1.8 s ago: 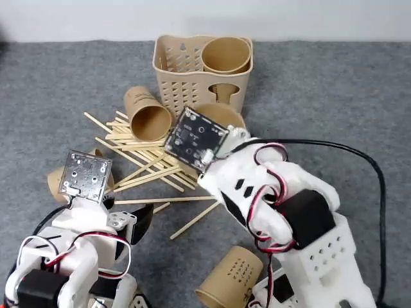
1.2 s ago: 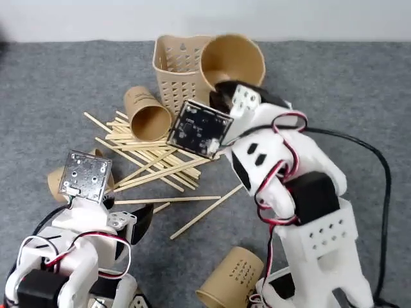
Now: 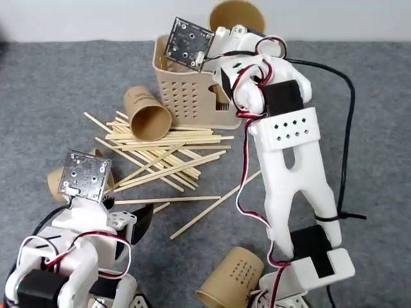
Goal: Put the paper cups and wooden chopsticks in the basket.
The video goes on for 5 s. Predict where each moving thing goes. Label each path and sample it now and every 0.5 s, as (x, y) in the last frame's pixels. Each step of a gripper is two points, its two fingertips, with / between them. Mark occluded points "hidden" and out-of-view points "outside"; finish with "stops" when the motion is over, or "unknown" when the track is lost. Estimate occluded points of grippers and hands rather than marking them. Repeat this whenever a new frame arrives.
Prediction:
brown paper cup: (234, 35) (228, 52) (225, 59) stops
brown paper cup: (231, 280) (231, 280) (231, 280) (231, 280) (231, 280) (231, 280) (235, 280) (239, 280) (229, 266) (161, 179) (165, 118)
left gripper: (111, 199)/(152, 205) (111, 199)/(152, 205) (109, 196)/(151, 200) (149, 233)/(181, 224) (207, 282)/(225, 255) (207, 292)/(216, 273) (218, 297)/(228, 277) (224, 295)/(230, 278) (217, 264)/(225, 252) (146, 169)/(154, 167) (132, 111)/(142, 107)
right gripper: (226, 44)/(232, 38) (226, 44)/(240, 25) (238, 73)/(267, 55) (271, 116)/(303, 103) (310, 148)/(342, 145) (345, 157)/(376, 162) (344, 158)/(374, 163) (344, 158)/(375, 163) (346, 159)/(376, 164) (345, 159)/(375, 164) (314, 154)/(346, 157)

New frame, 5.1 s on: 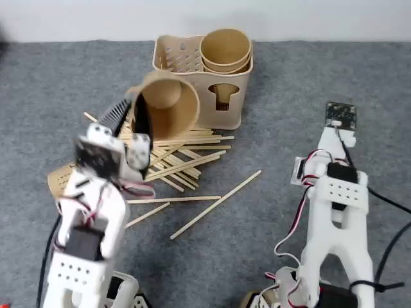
brown paper cup: (166, 106) (180, 50) (208, 20) (221, 24) (228, 28) (225, 30) (217, 30) (228, 34) (230, 38) (229, 39) (228, 45)
left gripper: (129, 99)/(140, 94) (147, 49)/(154, 44) (185, 28)/(191, 25) (199, 32)/(205, 30) (207, 38)/(214, 36) (204, 41)/(211, 39) (196, 38)/(203, 36) (209, 44)/(216, 42) (213, 47)/(228, 41) (189, 50)/(217, 38) (130, 57)/(163, 48)
right gripper: (308, 153)/(340, 155) (306, 154)/(338, 157) (306, 154)/(338, 157) (306, 154)/(338, 157) (306, 154)/(338, 157) (306, 154)/(338, 157) (306, 154)/(338, 157) (306, 154)/(338, 157) (306, 154)/(338, 157) (288, 151)/(318, 151) (241, 143)/(268, 136)

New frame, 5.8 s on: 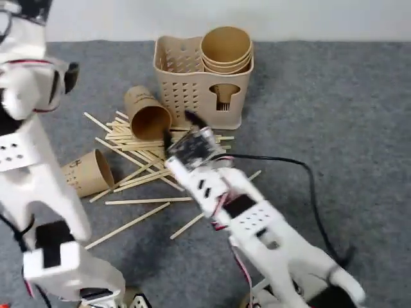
brown paper cup: (147, 114) (147, 114) (147, 114) (146, 114) (142, 114) (138, 115) (144, 114) stops
left gripper: (35, 69)/(76, 64) (35, 104)/(75, 100) (35, 138)/(73, 136) (36, 165)/(73, 165) (39, 164)/(75, 165) (41, 162)/(77, 164) (42, 162)/(78, 164) (42, 162)/(78, 164) (43, 164)/(79, 168) (47, 172)/(82, 177) (49, 176)/(83, 181)
right gripper: (166, 130)/(187, 112) (150, 135)/(173, 118) (134, 139)/(159, 124) (122, 141)/(147, 127) (120, 133)/(144, 122) (119, 125)/(140, 117) (124, 134)/(144, 122) (120, 128)/(141, 118) (114, 122)/(137, 115) (112, 127)/(135, 119) (112, 131)/(135, 121)

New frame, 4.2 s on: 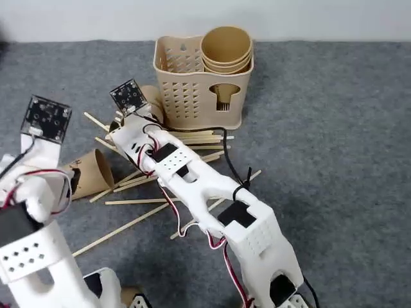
brown paper cup: (143, 112) (144, 112) (144, 111) (145, 111) (145, 110) (145, 110) (145, 110) (145, 110) (146, 105) (142, 101) (141, 103)
left gripper: (44, 166)/(80, 170) (49, 176)/(83, 182) (48, 176)/(82, 181) (48, 175)/(82, 181) (48, 175)/(82, 181) (48, 176)/(82, 182) (48, 178)/(83, 183) stops
right gripper: (114, 123)/(136, 117) (111, 129)/(135, 121) (113, 132)/(136, 122) (114, 135)/(137, 122) (116, 138)/(138, 123) (120, 139)/(138, 120) (125, 140)/(139, 118) (128, 141)/(139, 115) (133, 133)/(141, 109) (130, 124)/(141, 104) (127, 117)/(143, 101)

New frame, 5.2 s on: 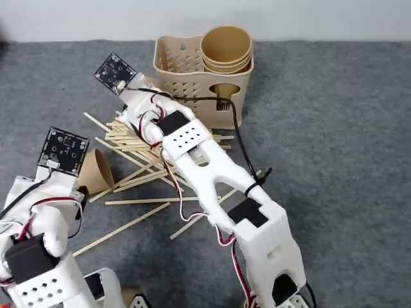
brown paper cup: (143, 103) (144, 103) (145, 103) (145, 103) (145, 103) (143, 103) (144, 103) (144, 103) (144, 103) (140, 103) (117, 101)
left gripper: (51, 180)/(85, 187) (52, 182)/(86, 188) (55, 185)/(89, 192) (58, 191)/(92, 200) stops
right gripper: (127, 113)/(145, 99) (128, 127)/(141, 106) (130, 140)/(139, 112) (136, 136)/(144, 110) (134, 130)/(144, 107) (131, 127)/(144, 106) (126, 128)/(141, 108) (132, 132)/(138, 99) (138, 129)/(143, 101) (138, 116)/(142, 94) (127, 107)/(132, 96)

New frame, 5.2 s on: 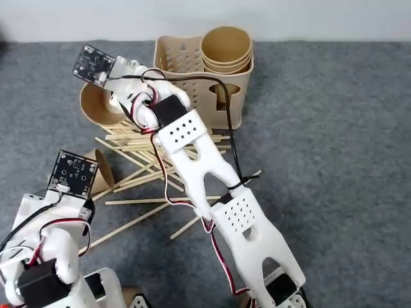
brown paper cup: (108, 100) (110, 84) (157, 56) (215, 25) (246, 12) (236, 28) (233, 31) stops
left gripper: (58, 191)/(92, 200) (59, 192)/(93, 201) (59, 192)/(93, 201) (59, 192)/(93, 201) (59, 192)/(93, 201) (59, 192)/(93, 201) (59, 192)/(93, 201) (61, 195)/(94, 204) (62, 198)/(96, 208) stops
right gripper: (123, 103)/(128, 97) (128, 88)/(133, 82) (176, 62)/(181, 56) (235, 32)/(241, 28) (265, 21)/(271, 18) (251, 40)/(258, 37) (246, 41)/(252, 38) (245, 44)/(252, 42) (245, 48)/(251, 46) (243, 48)/(253, 45) (241, 40)/(258, 33)

